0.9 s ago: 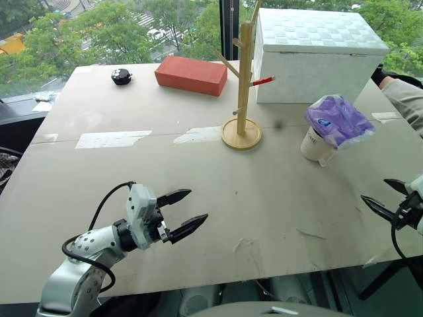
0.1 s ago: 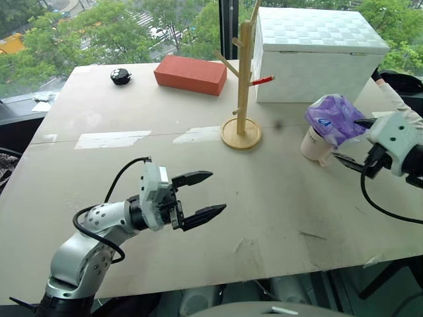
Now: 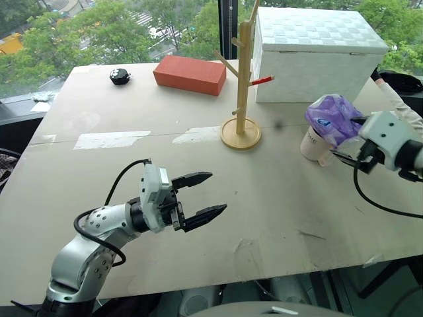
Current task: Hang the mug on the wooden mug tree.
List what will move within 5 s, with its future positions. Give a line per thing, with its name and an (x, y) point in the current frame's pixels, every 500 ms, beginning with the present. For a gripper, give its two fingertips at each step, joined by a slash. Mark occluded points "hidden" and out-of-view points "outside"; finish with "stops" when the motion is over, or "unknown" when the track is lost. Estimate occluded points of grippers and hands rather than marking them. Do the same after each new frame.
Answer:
purple plastic tissue pack: (339, 122) (342, 112) (400, 124) (393, 158) (396, 162) (396, 162) (396, 162) (392, 160) (391, 160) hidden hidden
pale pink mug: (322, 140) (322, 140) (322, 140) (322, 140) (322, 140) (322, 140) (323, 139) (296, 110) (273, 95) (254, 102) (251, 93)
left gripper: (212, 174)/(227, 205) (213, 175)/(229, 208) (219, 172)/(233, 209) (225, 174)/(238, 213) (227, 170)/(239, 209) (226, 169)/(239, 206) (224, 168)/(239, 203) (187, 162)/(208, 194) (160, 173)/(183, 204) (159, 162)/(185, 194) (159, 164)/(185, 195)
right gripper: (348, 120)/(329, 151) (346, 122)/(336, 134) (398, 137)/(392, 143) (395, 155)/(369, 171) (322, 159)/(314, 162) (327, 152)/(321, 157) (333, 145)/(328, 151) (311, 101)/(308, 107) (287, 78)/(286, 84) (265, 84)/(264, 90) (264, 77)/(263, 83)

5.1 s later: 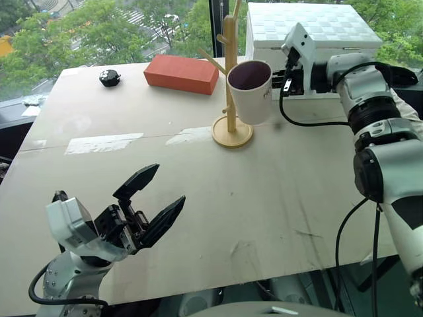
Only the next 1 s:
pale pink mug: (251, 91) (243, 107) (248, 106)
left gripper: (159, 164)/(185, 195) (154, 162)/(182, 193) (150, 163)/(178, 186)
right gripper: (264, 76)/(263, 82) (267, 72)/(255, 94) (336, 119)/(321, 142)

